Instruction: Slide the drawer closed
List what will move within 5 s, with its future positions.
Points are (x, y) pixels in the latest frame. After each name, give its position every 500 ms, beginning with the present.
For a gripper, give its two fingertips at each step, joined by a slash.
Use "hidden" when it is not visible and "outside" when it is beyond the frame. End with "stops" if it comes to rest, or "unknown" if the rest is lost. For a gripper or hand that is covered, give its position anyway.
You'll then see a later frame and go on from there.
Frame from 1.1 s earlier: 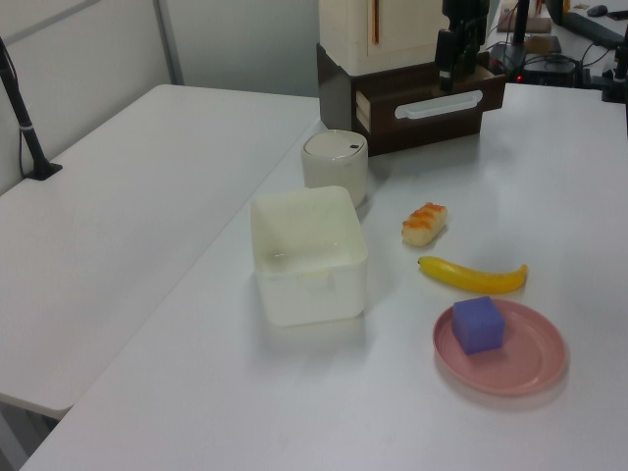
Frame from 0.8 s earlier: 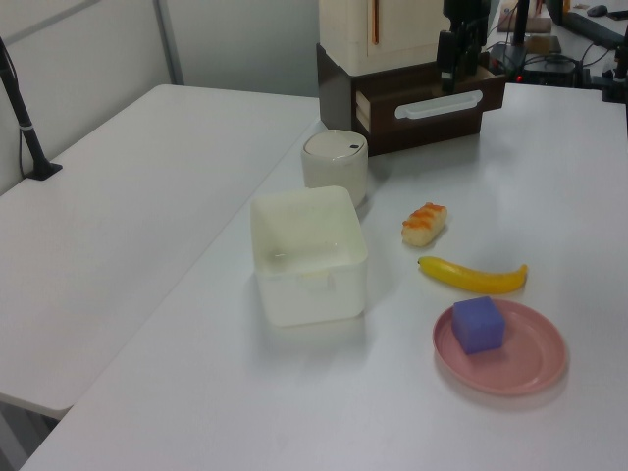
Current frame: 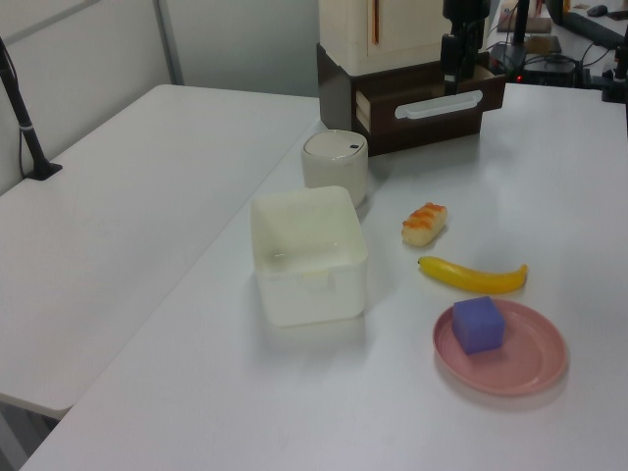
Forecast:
dark brown drawer with white handle: (429, 99) (429, 99) (429, 99) (429, 99) (429, 99) (428, 98) (420, 89) (415, 82) stops
gripper: (466, 77)/(451, 92) (460, 92)/(459, 92) (461, 94)/(461, 94) (457, 119)/(457, 119) (454, 135)/(454, 135) (452, 123)/(452, 123) (443, 113)/(443, 113) (435, 105)/(435, 105) (433, 105)/(433, 105) (413, 111)/(413, 111) (419, 106)/(419, 106)

